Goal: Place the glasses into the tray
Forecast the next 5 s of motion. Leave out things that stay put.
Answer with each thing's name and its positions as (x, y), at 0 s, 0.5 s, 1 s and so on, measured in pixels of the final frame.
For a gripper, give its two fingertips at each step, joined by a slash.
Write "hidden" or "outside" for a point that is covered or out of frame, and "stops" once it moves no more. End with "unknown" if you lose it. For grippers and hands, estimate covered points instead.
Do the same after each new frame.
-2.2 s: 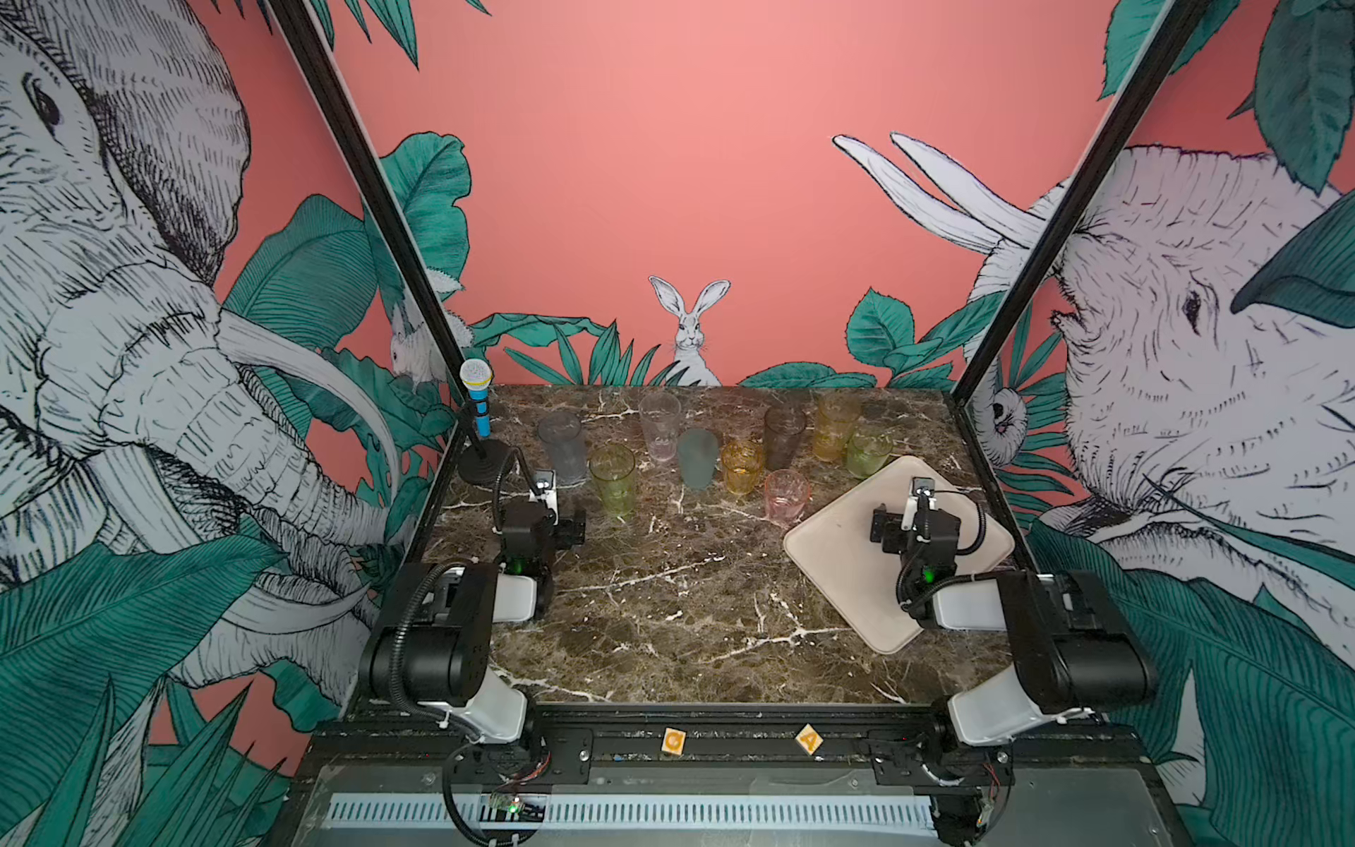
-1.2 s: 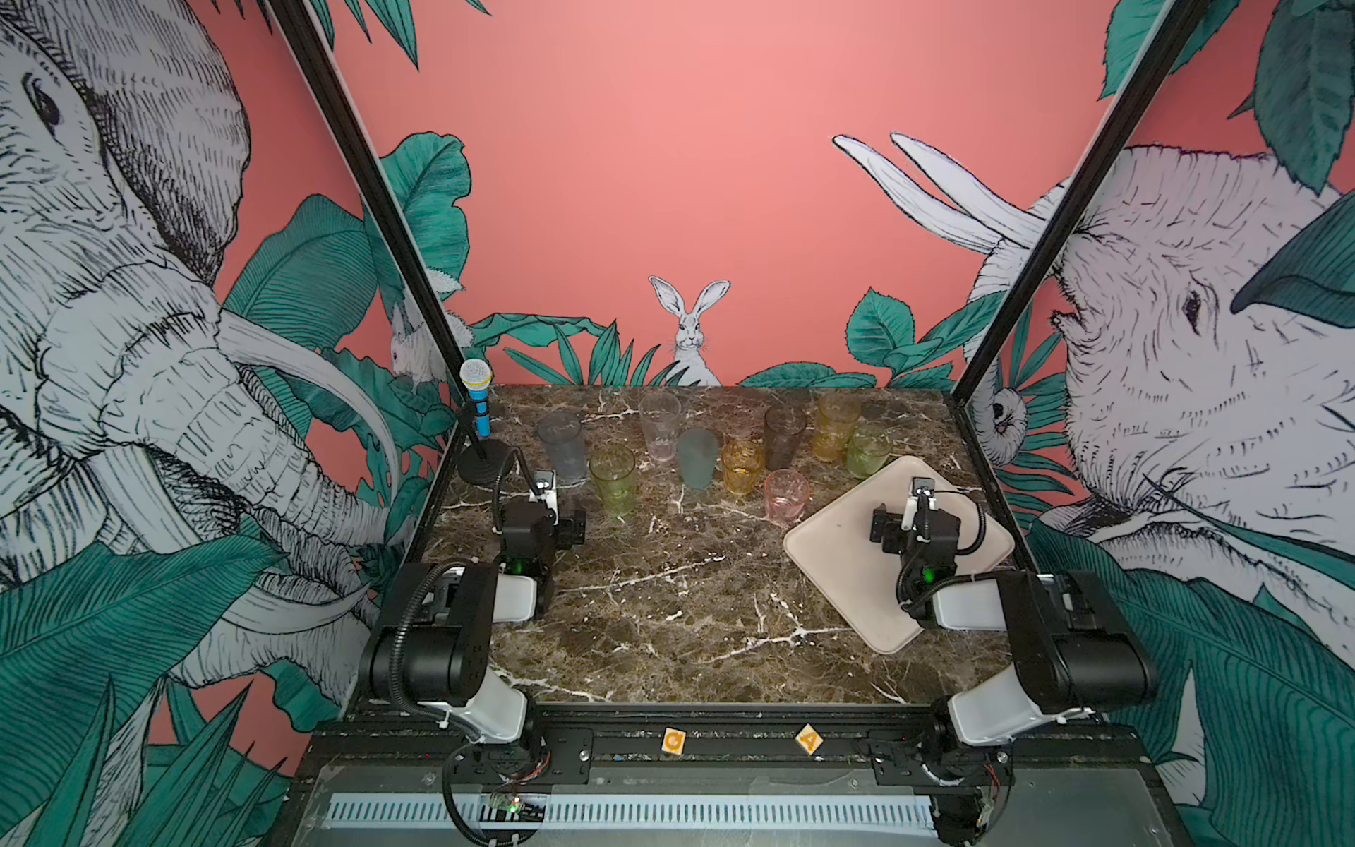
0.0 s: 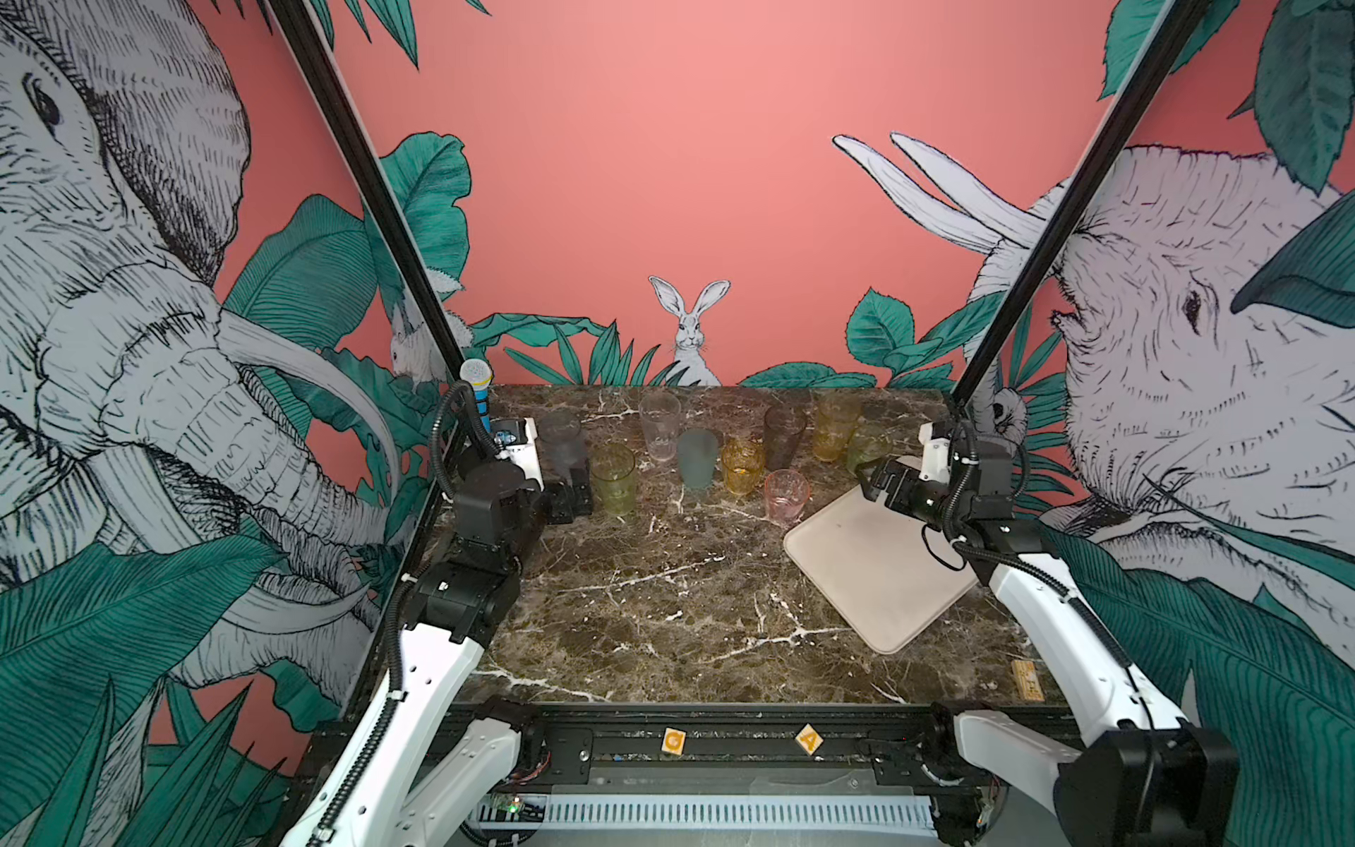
beige tray: (898, 551) (898, 551) (898, 551) (898, 551) (898, 551) (898, 551) (896, 552) (883, 567) (867, 584) (844, 598) (811, 605)
robot's left gripper: (526, 465)/(587, 461) (642, 508)/(697, 516) (721, 549)/(776, 560) (785, 564)/(840, 578) (801, 590)/(846, 602) (804, 595)/(844, 606) (810, 597)/(837, 605) (793, 595)/(811, 599) (763, 596)/(771, 597) (730, 592)/(734, 592) (706, 588)/(707, 588)
robot's right gripper: (858, 467)/(897, 483) (859, 507)/(899, 527) (865, 523)/(907, 545) (889, 527)/(935, 548) (918, 535)/(973, 558) (913, 539)/(967, 560) (908, 541)/(961, 563) (905, 542)/(957, 562) (904, 542)/(955, 563) (900, 545)/(950, 566) (893, 543)/(941, 565)

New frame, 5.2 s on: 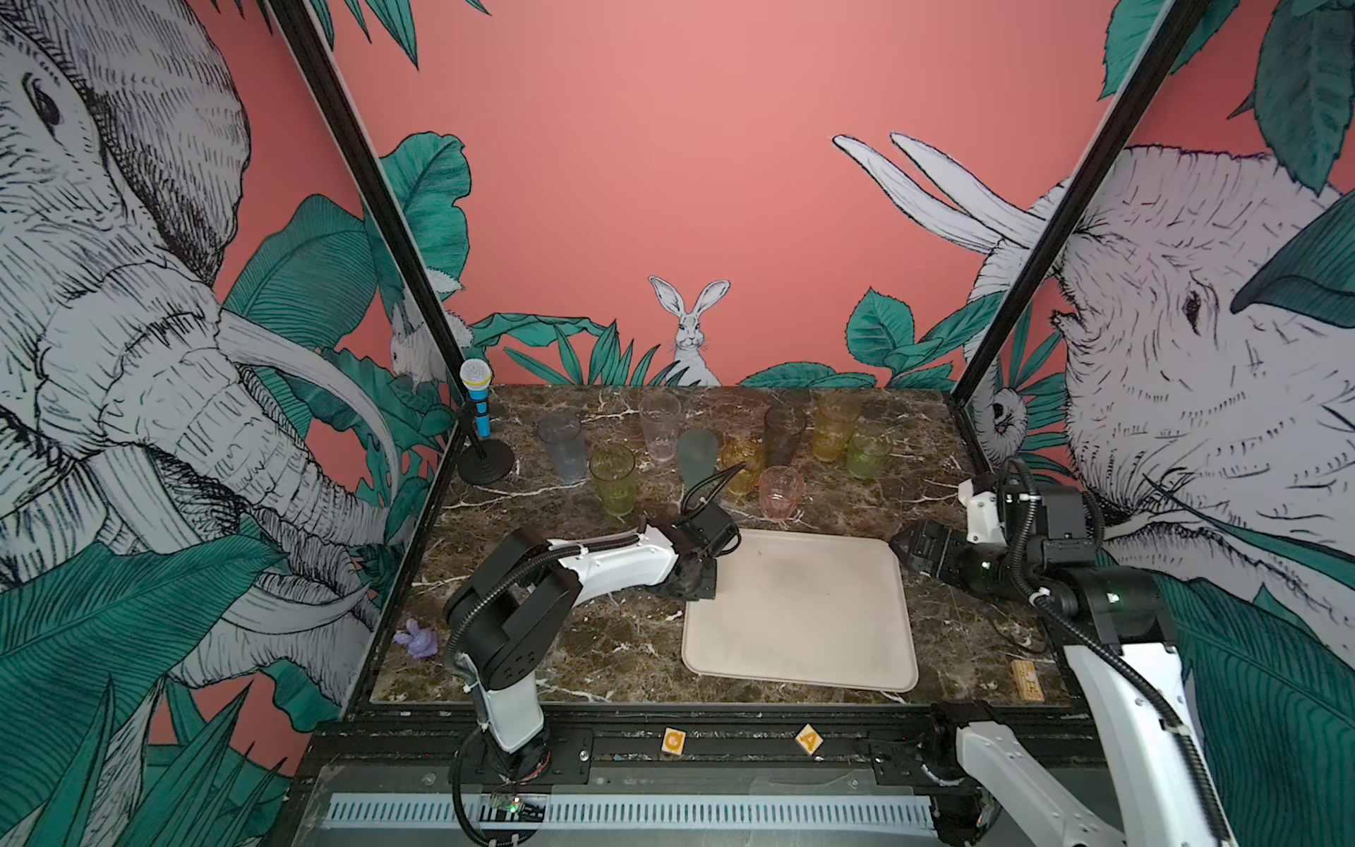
beige tray: (798, 608) (772, 603) (747, 599) (726, 595) stops
robot's left gripper: (688, 588)/(690, 588) (638, 586)/(640, 586) (623, 583)/(625, 583) (609, 584)/(624, 585) (586, 551)/(626, 551) (525, 493)/(576, 479) (511, 457)/(559, 442) (520, 444)/(562, 432) (529, 444)/(560, 435) (538, 440)/(552, 436) (544, 437)/(548, 435)
robot's right gripper: (891, 541)/(939, 563) (886, 535)/(933, 556) (886, 535)/(932, 557) (883, 532)/(928, 554) (864, 539)/(903, 562) (822, 558)/(861, 577) (801, 579)/(847, 585) (805, 574)/(853, 578) (807, 561)/(857, 561) stops

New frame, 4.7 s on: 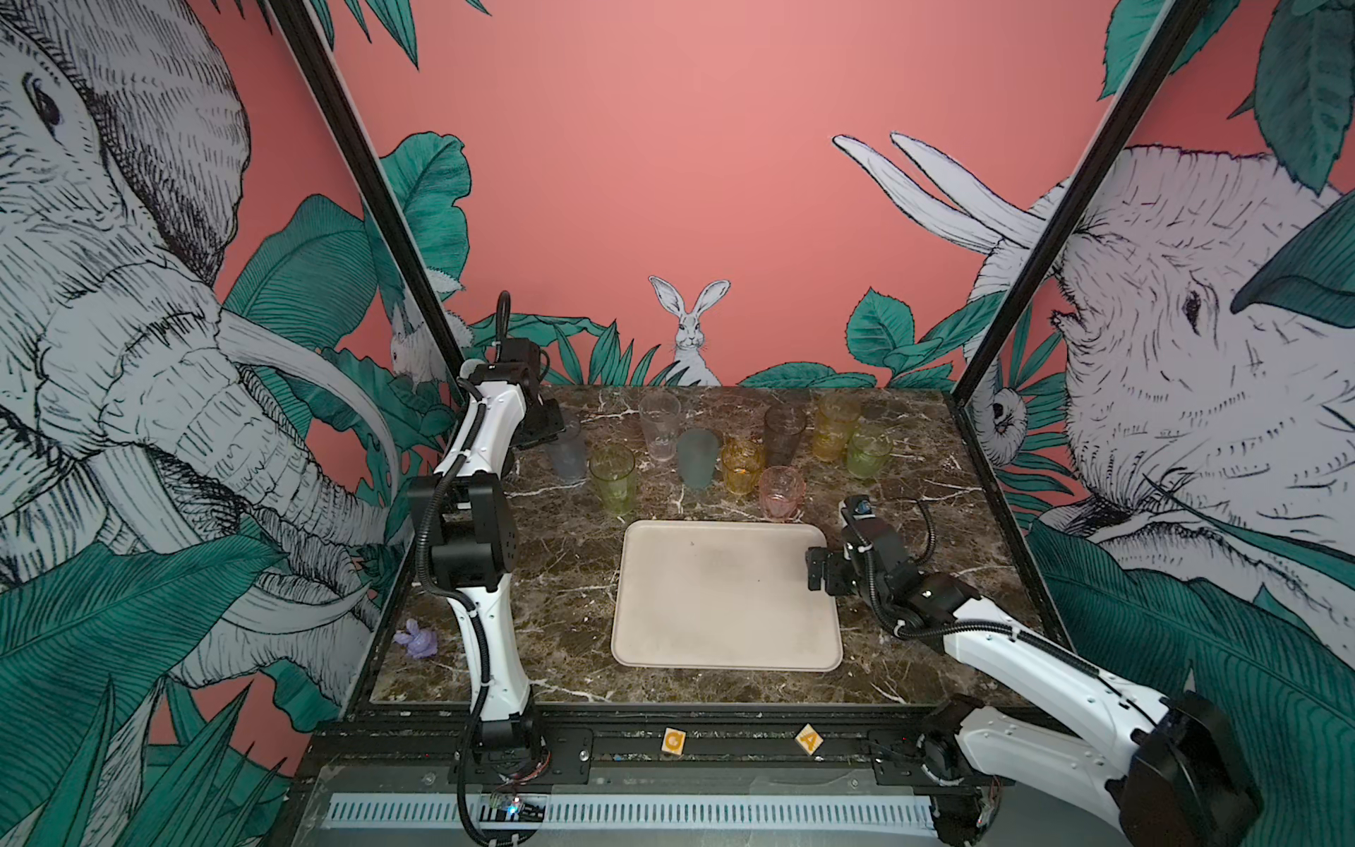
tall blue-grey glass: (563, 449) (566, 449) (567, 449) (561, 445) (549, 439) (547, 440) (584, 472) (635, 523) (652, 534) stops
robot's left gripper: (540, 441)/(550, 438) (545, 437)/(548, 436) (547, 437)/(549, 437) (547, 441)/(549, 441) (531, 431)/(534, 431) (507, 431)/(510, 430) (552, 461)/(555, 461) (608, 507)/(610, 507) (627, 519)/(629, 519) (637, 527)/(640, 527) (637, 524)/(639, 525)

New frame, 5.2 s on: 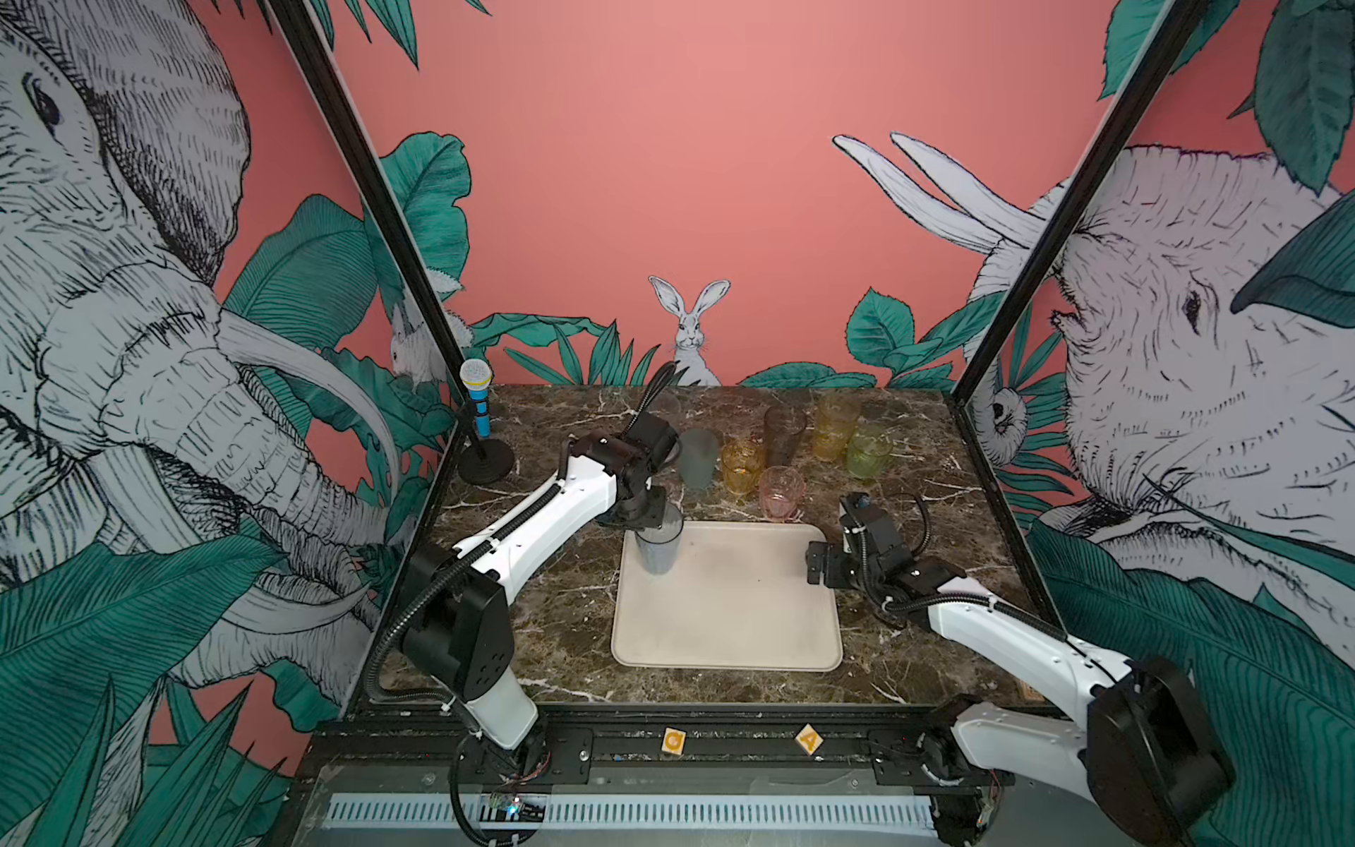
robot's left gripper: (636, 521)/(638, 521) (631, 516)/(638, 517) (621, 511)/(645, 513) (605, 487)/(639, 488) (580, 447)/(632, 447) (577, 444)/(632, 443) (571, 467)/(617, 461) (587, 475)/(610, 471) (591, 476)/(605, 473) (589, 474)/(597, 473) (589, 473)/(592, 472)

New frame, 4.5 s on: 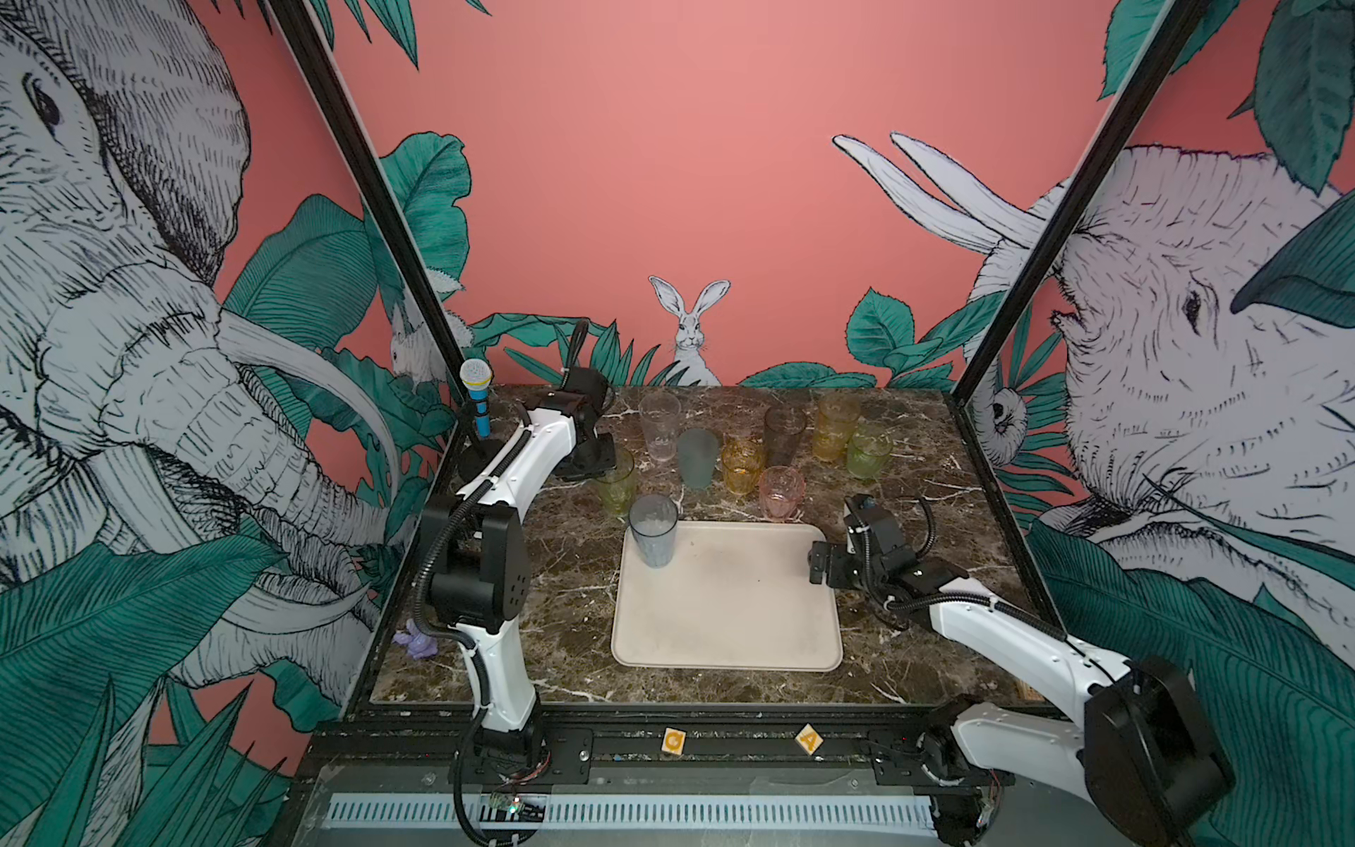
tall green glass: (614, 479) (611, 480) (606, 481) (590, 484) (576, 508) (583, 541) (590, 574) (603, 578) (620, 576) (630, 575) (639, 574)
robot's left gripper: (589, 474)/(596, 473) (589, 473)/(591, 472) (579, 471)/(582, 471) (561, 476)/(564, 475) (543, 500)/(546, 499) (557, 537)/(560, 537) (558, 564)/(561, 564) (575, 571)/(578, 571) (593, 567)/(595, 567) (610, 565)/(613, 565) (619, 563)/(622, 564)

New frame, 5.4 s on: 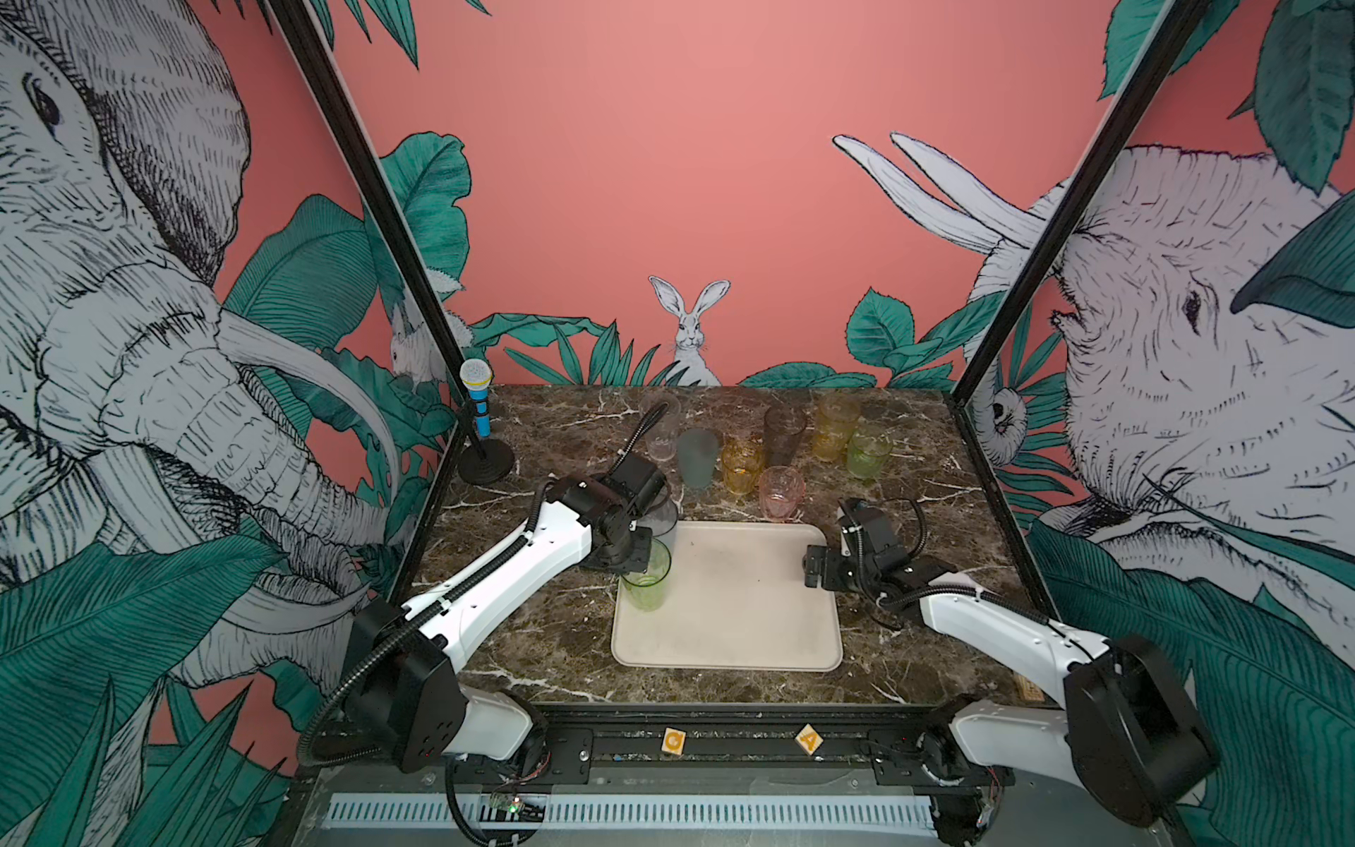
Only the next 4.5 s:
robot's left gripper: (622, 562)/(624, 563) (625, 562)/(628, 563) (623, 563)/(632, 564) (615, 541)/(641, 544) (613, 483)/(645, 485) (615, 444)/(646, 445) (623, 426)/(653, 426) (627, 419)/(656, 417) stops

